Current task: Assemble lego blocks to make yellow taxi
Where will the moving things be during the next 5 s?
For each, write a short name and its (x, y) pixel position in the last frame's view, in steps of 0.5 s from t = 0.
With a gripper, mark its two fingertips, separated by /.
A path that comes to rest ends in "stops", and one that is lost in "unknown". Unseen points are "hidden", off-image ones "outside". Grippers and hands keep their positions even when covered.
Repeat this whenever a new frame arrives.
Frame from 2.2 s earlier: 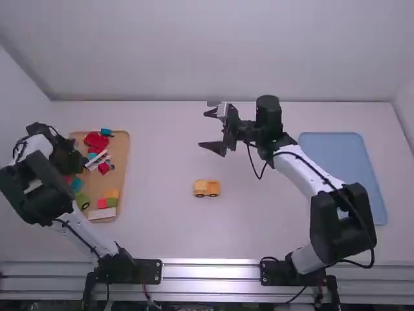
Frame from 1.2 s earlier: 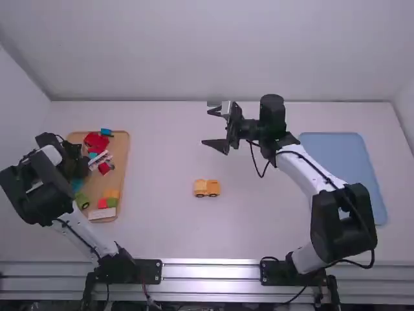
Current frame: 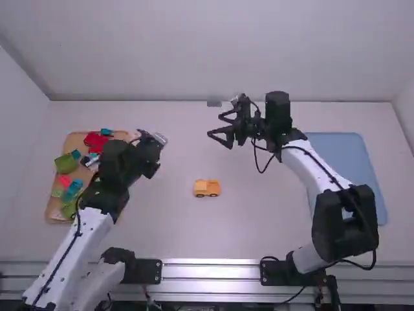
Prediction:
yellow lego block: (135, 137) hidden hidden (210, 129) (208, 126) (207, 124) (206, 132) (206, 140) (207, 142) (209, 150) (209, 155)
robot's left gripper: (157, 142)/(161, 146) (189, 147)/(193, 151) (201, 138)/(205, 142) (205, 132)/(210, 135) (204, 128)/(209, 131) (204, 127)/(209, 130) (197, 126)/(220, 141) (198, 128)/(206, 150) (203, 135)/(204, 161) (191, 148)/(198, 163) (199, 148)/(205, 172)
robot's right gripper: (208, 134)/(218, 117) (207, 146)/(215, 132) (198, 141)/(205, 127) (200, 134)/(208, 122) (202, 130)/(209, 121) (201, 128)/(205, 123) (203, 132)/(205, 127) (209, 142)/(209, 135) (210, 144)/(209, 137) (210, 152)/(210, 146) (207, 163)/(208, 156)

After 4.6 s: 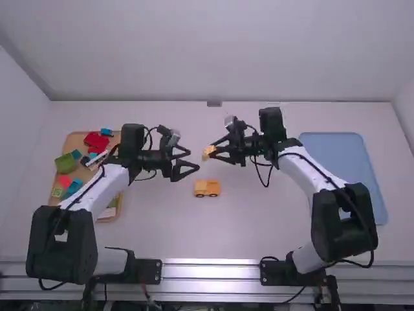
yellow lego block: (209, 152) (209, 156) (209, 160) (209, 161) (209, 158) (208, 157) (205, 157) (225, 171) (234, 178) (238, 183) (240, 184)
robot's left gripper: (191, 152)/(199, 167) (199, 151)/(205, 176) (203, 152)/(206, 174) (207, 152)/(209, 171) (208, 156)/(208, 167) (208, 158)/(208, 166) (202, 158)/(204, 165) (222, 167)/(224, 175) (235, 182)/(236, 190) (235, 182)/(236, 190) (234, 174)/(237, 198)
robot's right gripper: (209, 154)/(210, 148) (208, 161)/(208, 154) (209, 165)/(208, 158) (209, 165)/(209, 157) (209, 163)/(209, 155) (208, 162)/(208, 154) (222, 152)/(232, 128) (247, 154)/(274, 138) (258, 167)/(289, 154) (255, 163)/(286, 150) (256, 163)/(286, 150)

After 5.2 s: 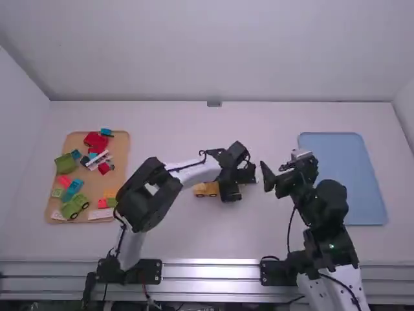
robot's left gripper: (232, 175)/(236, 198) (198, 137)/(210, 160) (173, 144)/(191, 166) (169, 147)/(189, 166) stops
robot's right gripper: (262, 162)/(293, 151) (249, 158)/(273, 141) (240, 185)/(247, 161) (236, 190)/(240, 173) (235, 192)/(240, 175) (235, 188)/(240, 175) (237, 188)/(240, 183) (236, 187)/(243, 185) (236, 183)/(244, 192) (236, 181)/(238, 194) (230, 175)/(238, 187)

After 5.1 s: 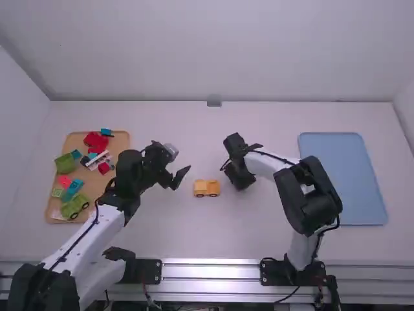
robot's left gripper: (169, 148)/(189, 166) (169, 149)/(189, 167) (169, 149)/(189, 167) (169, 152)/(189, 170) (169, 154)/(189, 172) (187, 162)/(198, 186) (196, 166)/(203, 191) (196, 166)/(203, 191) (196, 166)/(203, 190) (196, 168)/(203, 192) (201, 174)/(205, 198)
robot's right gripper: (232, 177)/(238, 185) (232, 171)/(245, 192) (238, 157)/(255, 176) (243, 139)/(269, 146) (243, 147)/(266, 139) (237, 158)/(249, 139) (236, 164)/(247, 146) (243, 179)/(250, 157) (240, 188)/(243, 168) (238, 181)/(239, 176) (236, 180)/(236, 173)

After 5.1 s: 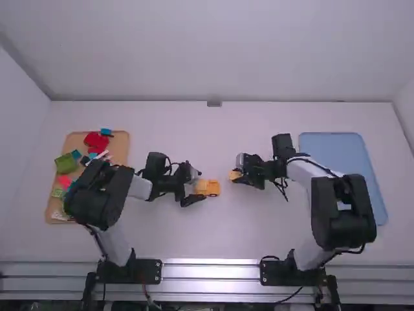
yellow lego block: (235, 175) (218, 184) (215, 186) (213, 188) (211, 190) (211, 190) (211, 190) (210, 190) (209, 188) (213, 184) (214, 181)
robot's left gripper: (202, 174)/(206, 197) (208, 178)/(211, 202) (207, 185)/(208, 199) (207, 185)/(208, 199) (207, 188)/(207, 202) (207, 188)/(207, 202) (207, 188)/(207, 202) (206, 187)/(207, 201) (205, 186)/(205, 200) (208, 182)/(208, 196) (209, 174)/(207, 198)
robot's right gripper: (232, 179)/(232, 172) (217, 188)/(216, 182) (215, 190)/(215, 183) (215, 191)/(214, 185) (214, 193)/(213, 186) (211, 193)/(210, 186) (214, 192)/(213, 179) (213, 186)/(213, 186) (212, 185)/(212, 185) (216, 167)/(224, 144) (210, 161)/(222, 140)

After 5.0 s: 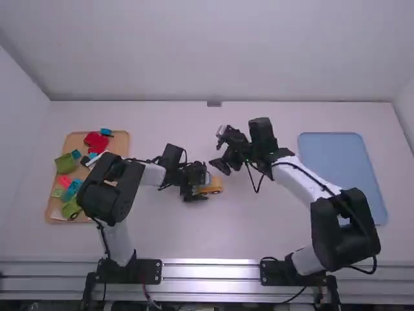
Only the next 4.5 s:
robot's left gripper: (209, 174)/(207, 198) (171, 138)/(183, 161) (114, 146)/(145, 145) (81, 190)/(111, 171) (41, 197)/(65, 167) (65, 198)/(82, 171) (95, 191)/(106, 174) (100, 197)/(108, 183) (104, 198)/(110, 185) (107, 197)/(112, 185)
robot's right gripper: (210, 161)/(222, 140) (216, 144)/(232, 124) (211, 147)/(218, 121) (192, 155)/(197, 126) (200, 148)/(207, 120) (200, 144)/(209, 118) stops

